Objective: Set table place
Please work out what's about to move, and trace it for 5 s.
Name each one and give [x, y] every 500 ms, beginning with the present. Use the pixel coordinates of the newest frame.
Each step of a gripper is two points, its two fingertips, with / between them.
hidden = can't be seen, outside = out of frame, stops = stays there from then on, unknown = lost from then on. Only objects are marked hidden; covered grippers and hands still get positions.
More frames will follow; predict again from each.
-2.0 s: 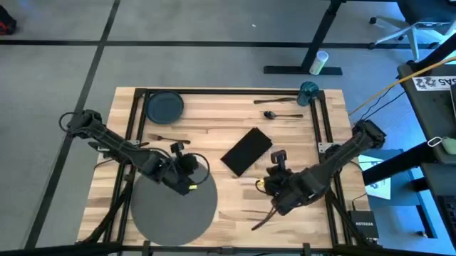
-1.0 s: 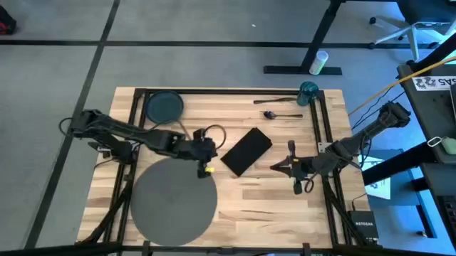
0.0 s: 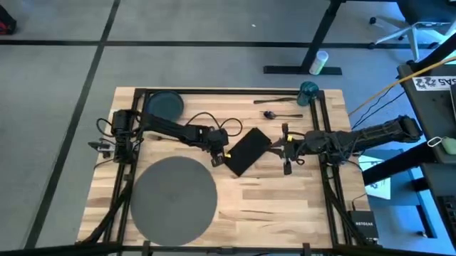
black folded napkin: [247, 151] [248, 157] [249, 158] [249, 158] [249, 158] [249, 158] [247, 158] [245, 158] [245, 158] [237, 150] [225, 140]
left gripper: [224, 154]/[224, 151] [232, 168]/[233, 165] [230, 177]/[232, 174] [231, 171]/[232, 167] [232, 161]/[233, 157] [234, 152]/[235, 146] [235, 151]/[236, 144] [237, 152]/[237, 145] [239, 152]/[240, 148] [232, 146]/[233, 143] [220, 137]/[221, 134]
right gripper: [266, 149]/[266, 147] [265, 149]/[265, 147] [264, 150]/[264, 147] [263, 149]/[263, 145] [261, 146]/[262, 143] [260, 144]/[260, 141] [256, 143]/[257, 139] [253, 142]/[254, 139] [254, 142]/[255, 137] [262, 138]/[263, 132] [265, 137]/[266, 131]

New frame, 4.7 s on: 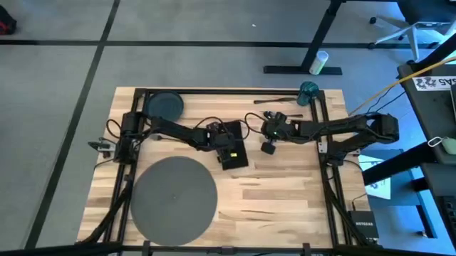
black folded napkin: [232, 145] [220, 137] [219, 136] [217, 134] [214, 132] [211, 129] [209, 127] [209, 127] [208, 127] [206, 125] [203, 120]
left gripper: [227, 142]/[228, 139] [216, 134]/[217, 132] [215, 136]/[216, 133] [214, 137]/[215, 135] [211, 137]/[212, 134] [207, 135]/[208, 132] [203, 126]/[204, 123] [206, 123]/[207, 120] [204, 122]/[205, 119] [201, 120]/[202, 118] [198, 116]/[198, 113]
right gripper: [265, 137]/[266, 131] [265, 137]/[266, 131] [267, 140]/[268, 136] [269, 143]/[269, 140] [270, 146]/[270, 144] stops

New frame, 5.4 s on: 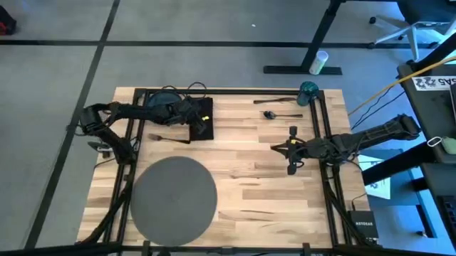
round gray placemat: [174, 201] [174, 201] [179, 199] [190, 196] [189, 193] stops
dark metal fork: [168, 139] [168, 139] [168, 139] [168, 139] [168, 139] [168, 139] [168, 139] [169, 137] [171, 139] [178, 139] [189, 128]
left gripper: [197, 115]/[197, 112] [191, 144]/[192, 142] [193, 161]/[194, 159] [204, 163]/[205, 160] [192, 149]/[193, 141] [182, 146]/[182, 137] [177, 143]/[177, 138] [176, 140]/[176, 137] [177, 143]/[178, 140] [182, 144]/[184, 142] [191, 134]/[194, 132]

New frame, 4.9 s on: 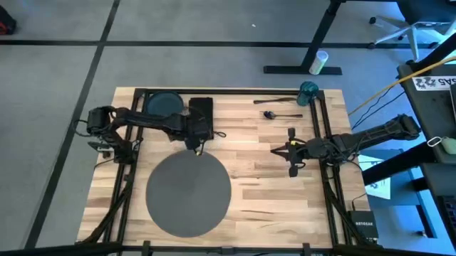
dark metal fork: [187, 130] [196, 118] [200, 118] stops
left gripper: [190, 136]/[192, 134] [196, 124]/[199, 124] [199, 124]/[202, 124] [201, 125]/[204, 125] [202, 125]/[204, 125] [201, 125]/[205, 125] [200, 125]/[206, 125] [200, 125]/[206, 125] [201, 127]/[208, 127] [199, 154]/[205, 152] [196, 177]/[199, 175]

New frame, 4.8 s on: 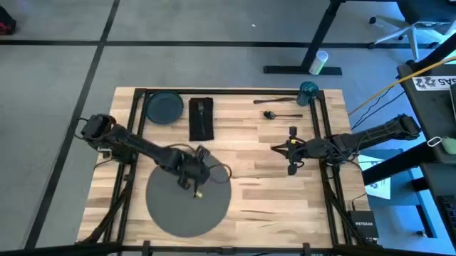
round gray placemat: [189, 193] [189, 193] [194, 192] [204, 188] [218, 181] [222, 181] [226, 181] stops
left gripper: [197, 174]/[202, 171] [195, 181]/[197, 178] [198, 181]/[199, 178] [205, 176]/[207, 174] [217, 169]/[218, 166] [221, 167]/[222, 164] [225, 165]/[227, 162] stops
right gripper: [271, 149]/[271, 147] [271, 149]/[271, 147] [271, 149]/[271, 147] [272, 146]/[272, 143] [274, 142]/[274, 137] [277, 133]/[277, 127] [281, 125]/[281, 118] [285, 120]/[285, 112] stops

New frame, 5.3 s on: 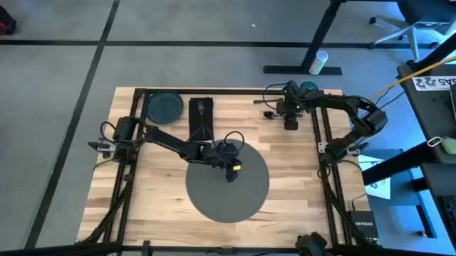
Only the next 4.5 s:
dark metal spoon: [282, 115] [282, 115] [282, 116] [286, 118] [289, 127] [291, 130] [291, 130] [290, 131] [289, 133] [284, 137]
left gripper: [227, 164]/[229, 161] [227, 164]/[229, 161] [227, 161]/[229, 159] [227, 162]/[228, 159] [226, 165]/[227, 162] [224, 167]/[226, 165] [224, 169]/[225, 166] [224, 169]/[225, 166] [223, 171]/[224, 168] [221, 174]/[222, 171]
right gripper: [286, 117]/[286, 114] [286, 117]/[286, 114] [286, 117]/[286, 114] [290, 119]/[291, 117] [292, 129]/[293, 127] [292, 133]/[294, 130] [292, 132]/[293, 130] [291, 134]/[293, 131] [291, 136]/[292, 134] [285, 140]/[287, 138]

